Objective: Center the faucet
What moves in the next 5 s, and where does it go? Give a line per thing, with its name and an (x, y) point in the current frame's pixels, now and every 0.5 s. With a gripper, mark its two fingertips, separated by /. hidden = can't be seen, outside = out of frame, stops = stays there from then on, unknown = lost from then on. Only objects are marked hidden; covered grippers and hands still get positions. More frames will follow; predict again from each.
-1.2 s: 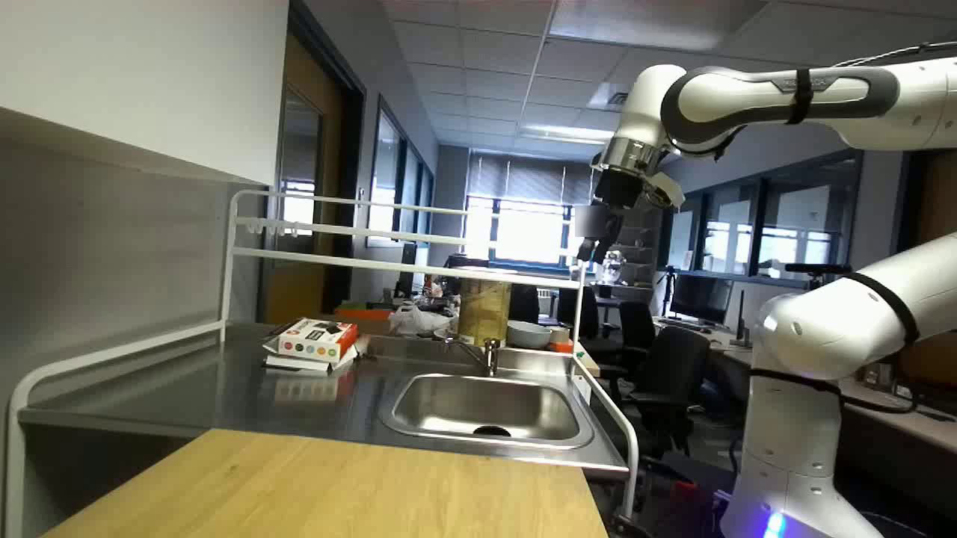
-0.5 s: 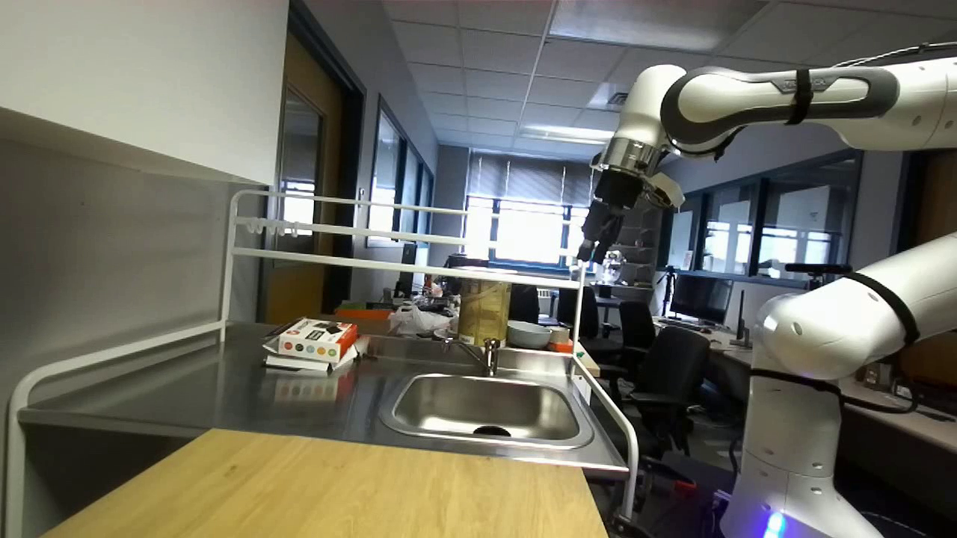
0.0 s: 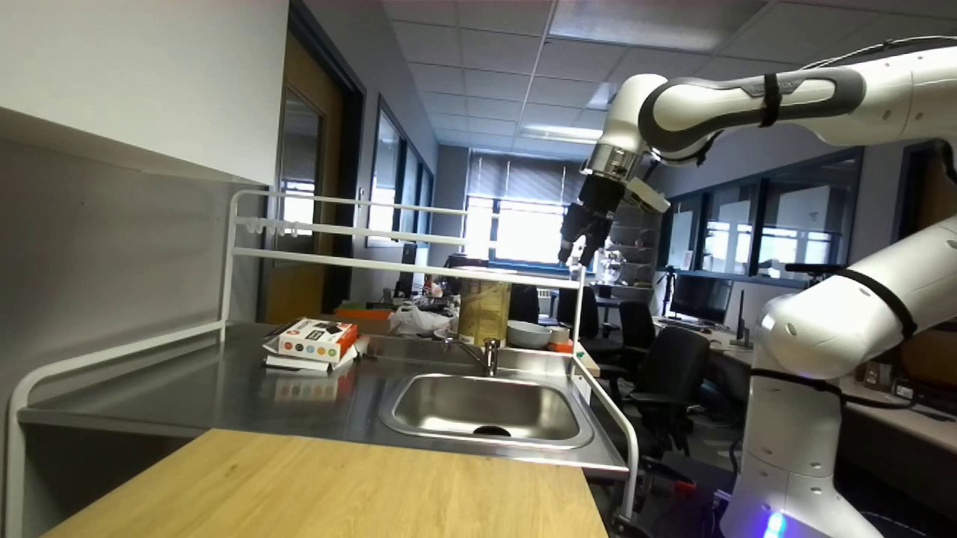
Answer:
gripper: (582, 264)/(562, 259) (542, 271)/(512, 263) (489, 275)/(454, 264) (462, 297)/(428, 288) (463, 316)/(430, 311) (460, 331)/(428, 326) (460, 342)/(429, 338) (457, 354)/(436, 352) (452, 363)/(448, 363) (454, 368)/(454, 368) (458, 369)/(458, 369)

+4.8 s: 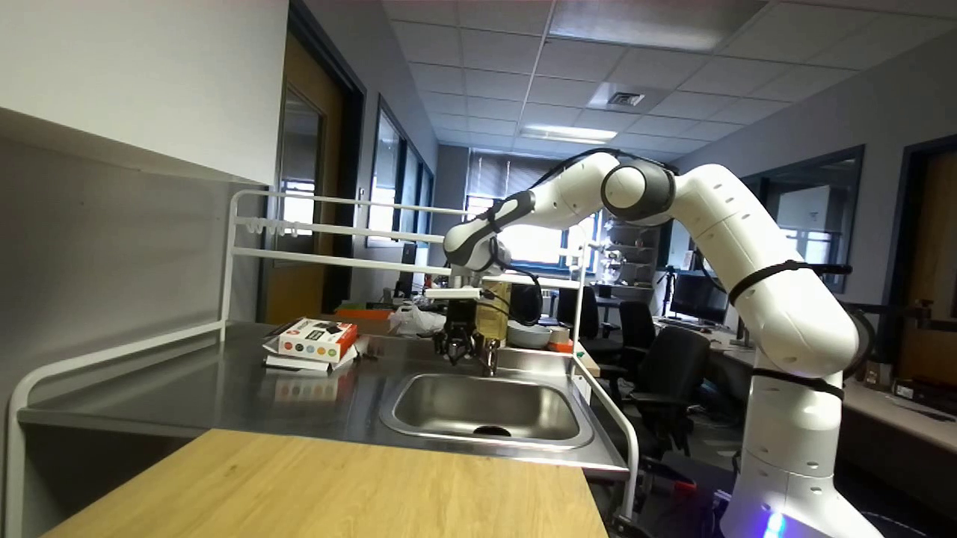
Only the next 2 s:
gripper: (455, 369)/(455, 369) (467, 371)/(467, 371) (486, 375)/(486, 375) (495, 376)/(495, 376) (498, 377)/(494, 376)

